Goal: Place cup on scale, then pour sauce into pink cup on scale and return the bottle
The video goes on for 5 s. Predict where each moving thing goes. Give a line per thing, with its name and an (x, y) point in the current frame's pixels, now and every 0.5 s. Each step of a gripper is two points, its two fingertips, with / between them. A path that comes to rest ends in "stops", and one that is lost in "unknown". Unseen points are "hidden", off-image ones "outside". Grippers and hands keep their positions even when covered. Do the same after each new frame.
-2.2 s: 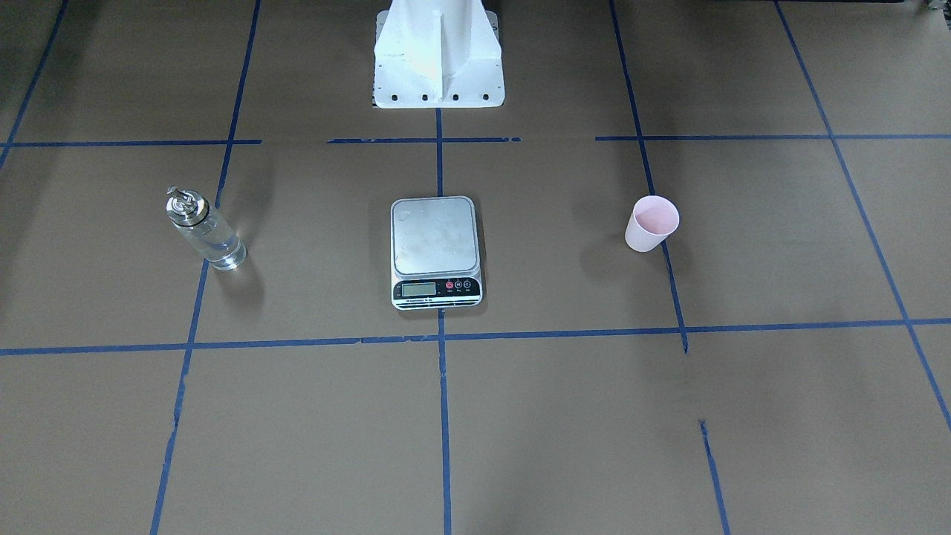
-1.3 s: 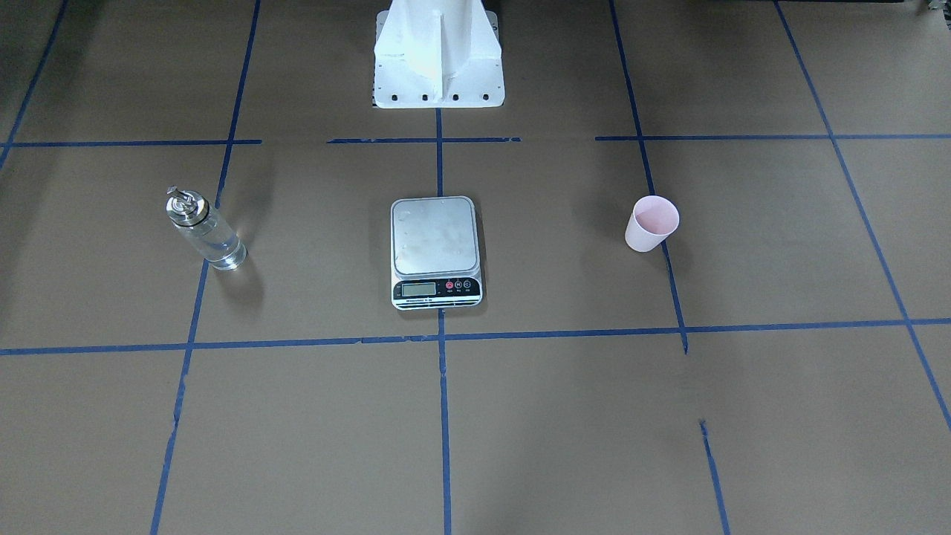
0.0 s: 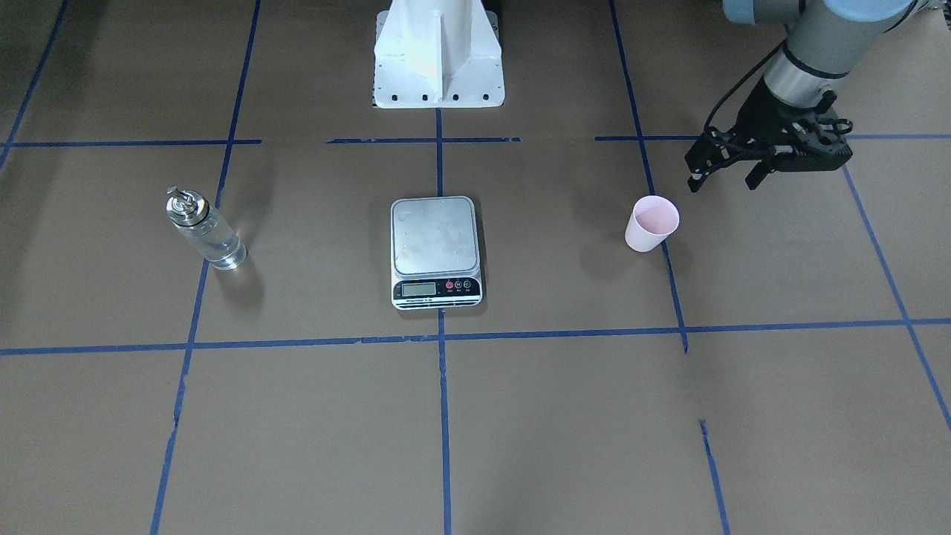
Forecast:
pink cup: (651, 223) (651, 223) (651, 223) (651, 223) (644, 217) (617, 193) (591, 169) (534, 166) (483, 185) (436, 208) (429, 214)
robot's left gripper: (749, 186)/(695, 187) (717, 204)/(667, 210) (702, 205)/(654, 210) (699, 214)/(654, 219) (691, 220)/(655, 224) (665, 208)/(664, 208) (635, 168)/(633, 168) (529, 165)/(527, 165) (457, 195)/(456, 196) (449, 201)/(448, 201) (449, 205)/(447, 206)

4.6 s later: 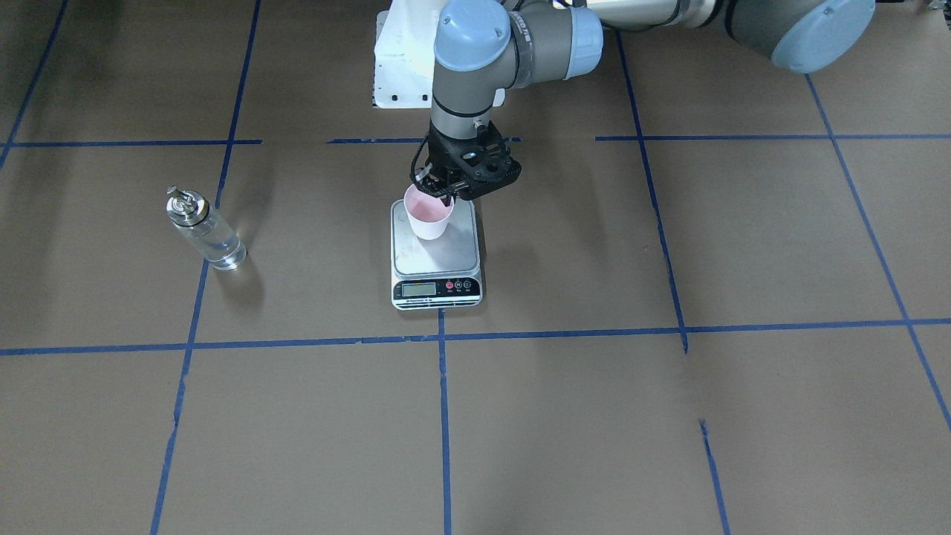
robot's left gripper: (449, 201)/(447, 202) (449, 206)/(447, 206) (453, 207)/(446, 209) (471, 191)/(424, 206) (484, 174)/(430, 186) (575, 158)/(516, 162) (710, 182)/(642, 180) (839, 204)/(761, 196) (914, 216)/(830, 205) (947, 218)/(865, 203) outside/(888, 211)
robot's right gripper: outside outside outside outside outside outside (107, 93)/(48, 94) (204, 129)/(149, 128) (215, 171)/(162, 174) (223, 187)/(169, 191) (235, 200)/(179, 203)

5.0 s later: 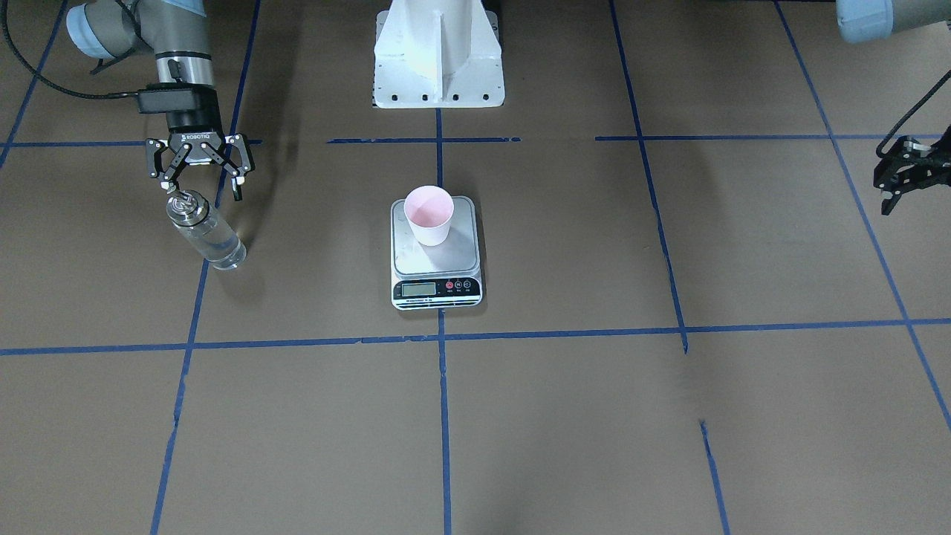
clear glass bottle with metal spout: (207, 230) (207, 230) (207, 230) (207, 231) (208, 233) (212, 231) (215, 227) (233, 215) (250, 204) (261, 199) (272, 195)
robot's left gripper: outside/(888, 211) outside/(894, 211) outside/(897, 211) outside/(899, 211) outside/(898, 211) outside/(897, 211) outside/(897, 208) outside/(913, 205) outside outside outside
robot's right gripper: (235, 200)/(179, 204) (226, 210)/(168, 213) (233, 220)/(174, 223) (236, 232)/(178, 234) (242, 240)/(183, 243) (238, 244)/(191, 246) (237, 239)/(194, 244) (266, 223)/(218, 226) (271, 224)/(220, 222) (287, 219)/(241, 213) (303, 210)/(260, 202)

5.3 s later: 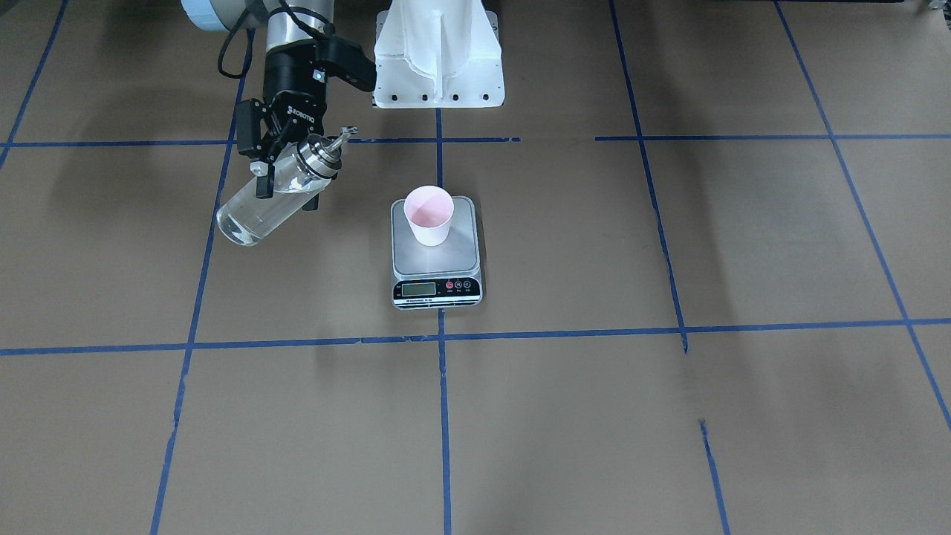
clear glass bottle with metal spout: (279, 192) (296, 200) (313, 208) (321, 213) (316, 215) (311, 213) (308, 210) (306, 209) (305, 201) stops
robot's right gripper: (305, 209)/(265, 199) (321, 209)/(289, 198) (331, 221)/(304, 210) (341, 231)/(317, 219) (335, 234)/(316, 219) (326, 233)/(314, 214) (320, 232)/(314, 212) (315, 233)/(315, 210) (313, 227)/(315, 200) stops

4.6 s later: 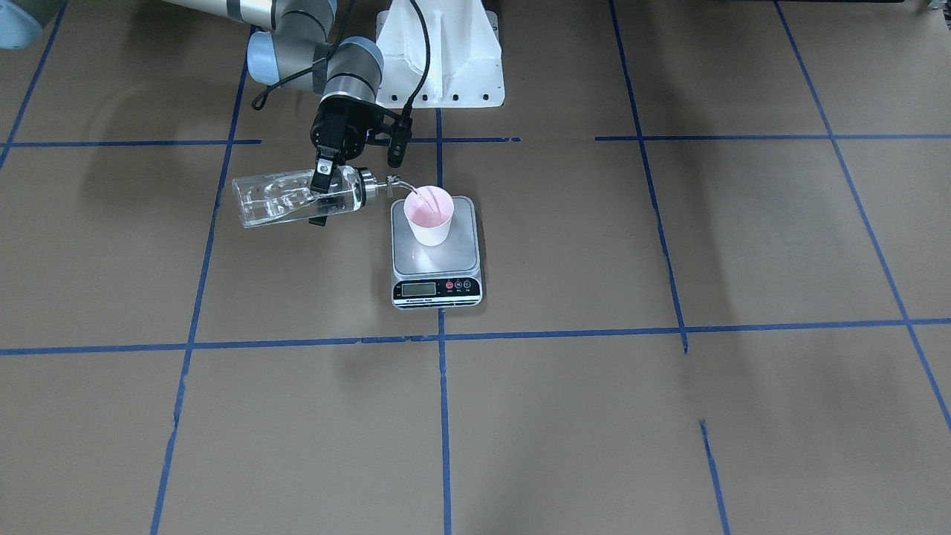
clear glass bottle with metal spout: (306, 196) (309, 202) (313, 208) (320, 212) (328, 197) (330, 186) (283, 223) (234, 252) (180, 268) (166, 271) (170, 267)
robot's right gripper: (314, 222)/(316, 193) (319, 225)/(315, 197) (329, 230)/(314, 207) (341, 231)/(317, 213) (357, 215)/(322, 202) (358, 199)/(313, 195) (311, 239)/(265, 241) (232, 275)/(189, 273) (189, 289)/(146, 282) (175, 290)/(134, 283) (178, 288)/(137, 280)

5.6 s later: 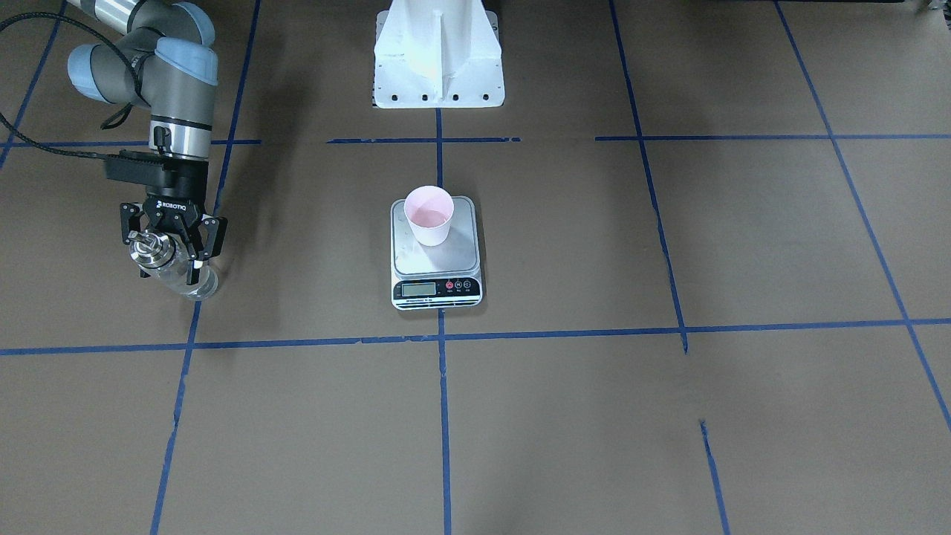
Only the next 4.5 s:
robot's right gripper: (188, 282)/(148, 275) (190, 277)/(149, 271) (193, 271)/(135, 261) (203, 264)/(146, 255) (216, 243)/(160, 237) (207, 181)/(148, 169) (197, 144)/(132, 130) (131, 137)/(51, 132) outside outside

